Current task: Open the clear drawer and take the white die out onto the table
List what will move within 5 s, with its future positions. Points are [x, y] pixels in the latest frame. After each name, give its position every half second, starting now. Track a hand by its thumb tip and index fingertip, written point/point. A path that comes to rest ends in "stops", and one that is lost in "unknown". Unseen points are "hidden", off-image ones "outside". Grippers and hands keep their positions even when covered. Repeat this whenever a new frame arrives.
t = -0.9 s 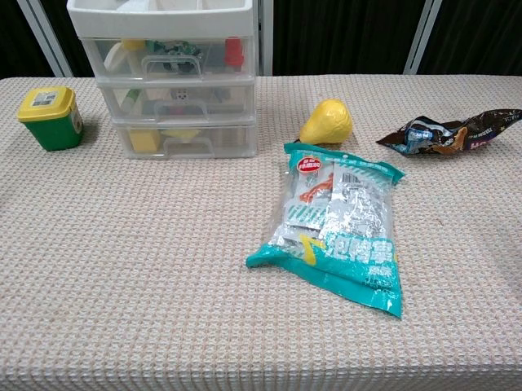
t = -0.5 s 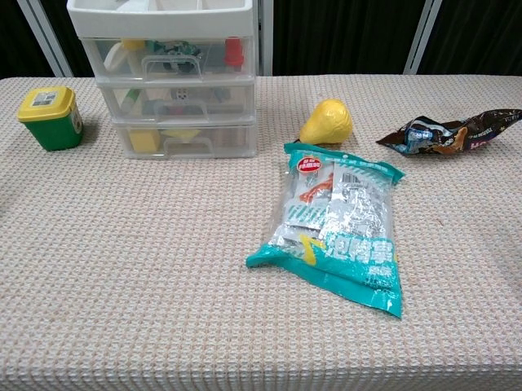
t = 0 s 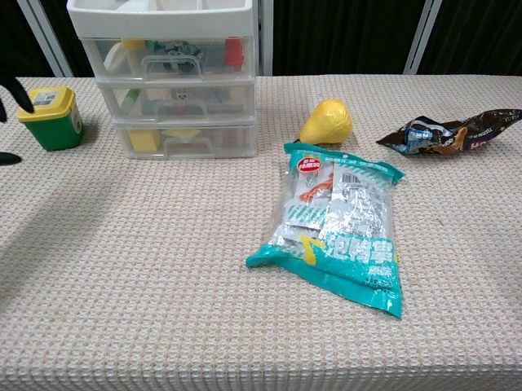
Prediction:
white die: [182, 94] [182, 94] [182, 94] [182, 94] [184, 93] [184, 94] [180, 100] [178, 107] [178, 108] [178, 108] [173, 124]
clear plastic drawer: [180, 94] [180, 94] [180, 94] [180, 94] [182, 93] [182, 94] [179, 100] [177, 105] [176, 107] [176, 107] [172, 120]
black and silver robot hand: [20, 160]/[32, 111] [113, 151]/[124, 113] [176, 141]/[185, 112] [191, 135]/[196, 111] [201, 131]/[205, 111] [200, 130]/[206, 113] [192, 139]/[201, 122] [167, 155]/[175, 120] [136, 144]/[149, 91] [132, 141]/[149, 98] [127, 157]/[143, 129]

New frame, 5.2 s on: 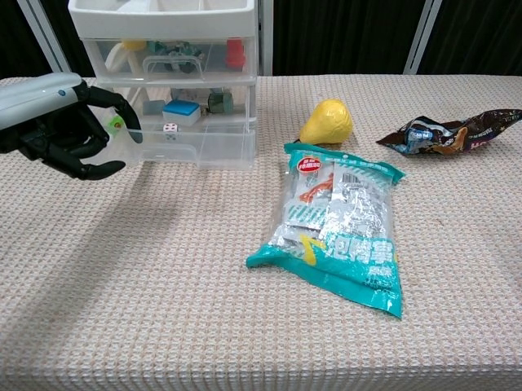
white die: [170, 131] [170, 139] [170, 142] [170, 142] [170, 142] [170, 143] [166, 141] [141, 131] [102, 172] [163, 239] [170, 250]
black and silver robot hand: [124, 165]/[139, 141] [115, 179]/[143, 138] [88, 147]/[116, 101] [134, 127]/[146, 103] [162, 145]/[172, 120] [166, 153]/[178, 132] [164, 151]/[173, 134] [139, 141]/[148, 124] [98, 184]/[111, 162] [131, 221]/[158, 178] [102, 188]/[143, 109]

